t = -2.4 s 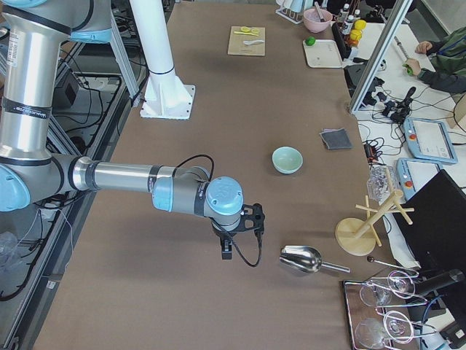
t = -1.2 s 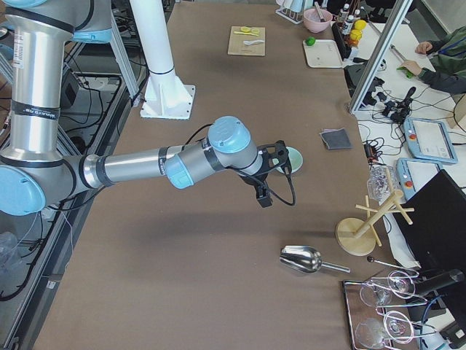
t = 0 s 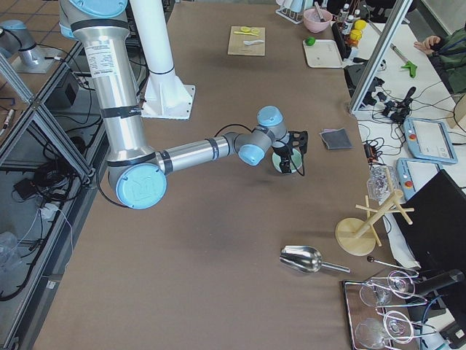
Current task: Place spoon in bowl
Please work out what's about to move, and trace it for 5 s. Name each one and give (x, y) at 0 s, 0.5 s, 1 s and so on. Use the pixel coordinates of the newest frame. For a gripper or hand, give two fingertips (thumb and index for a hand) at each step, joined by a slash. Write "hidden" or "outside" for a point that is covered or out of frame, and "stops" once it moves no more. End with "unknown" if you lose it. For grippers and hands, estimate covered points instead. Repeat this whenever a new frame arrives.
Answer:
mint green bowl: (287, 160) (286, 159) (285, 156) (272, 124) (260, 96) (253, 96) (252, 96) (252, 96) hidden hidden hidden
human hand on the right: (430, 48)/(424, 46) (434, 52)/(427, 51) (438, 55)/(430, 55) stops
robot's left gripper: outside outside outside outside outside outside (260, 5)/(260, 9) (255, 23)/(258, 27) (257, 34)/(260, 40) (259, 40)/(262, 44) (259, 42)/(261, 45)
robot's right gripper: (292, 155)/(290, 172) (287, 164)/(285, 175) (283, 165)/(282, 166) (275, 129)/(274, 130) (252, 103)/(252, 104) (252, 98)/(250, 102) (271, 82)/(266, 95) (284, 97)/(283, 114) (284, 124)/(285, 144) (282, 131)/(284, 152) (282, 132)/(284, 153)

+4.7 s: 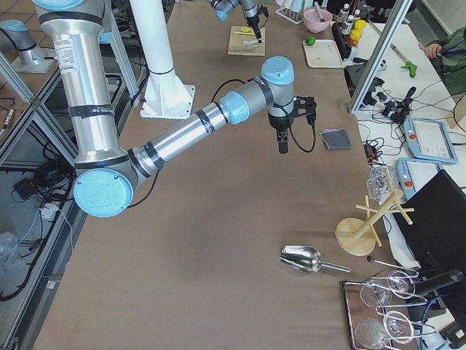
white spoon: (253, 42) (253, 42) (253, 43) (258, 55) (264, 67) (258, 88) (256, 94) stops
robot's left gripper: (259, 41)/(261, 45) (259, 43)/(260, 46) (261, 44)/(261, 45) (271, 54)/(272, 54) (272, 75)/(273, 76) (269, 83)/(271, 84) (263, 81)/(270, 84) (263, 59)/(267, 65) (270, 16)/(269, 25) outside/(263, 1) outside
robot's right gripper: (282, 132)/(284, 152) (282, 132)/(284, 153) (282, 133)/(283, 153) (277, 145)/(277, 166) (265, 171)/(266, 193) (257, 182)/(258, 206) (256, 183)/(257, 206) (247, 194)/(246, 218) (238, 209)/(237, 234) (233, 223)/(234, 249) (231, 223)/(232, 250)

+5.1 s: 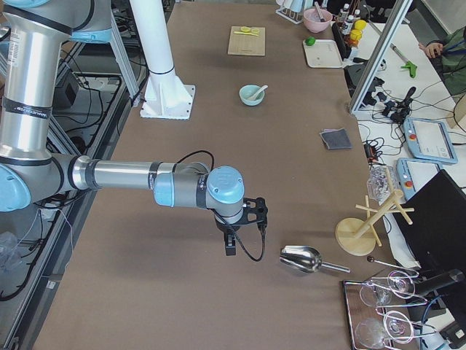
robot's right gripper: (230, 222)/(231, 248) (228, 221)/(228, 248) (227, 224)/(227, 250) (227, 227)/(227, 254) (227, 227)/(227, 254) (227, 227)/(227, 254) (227, 227)/(227, 253) (227, 226)/(228, 253) (227, 227)/(227, 253) (226, 229)/(225, 256) (225, 230)/(224, 257)

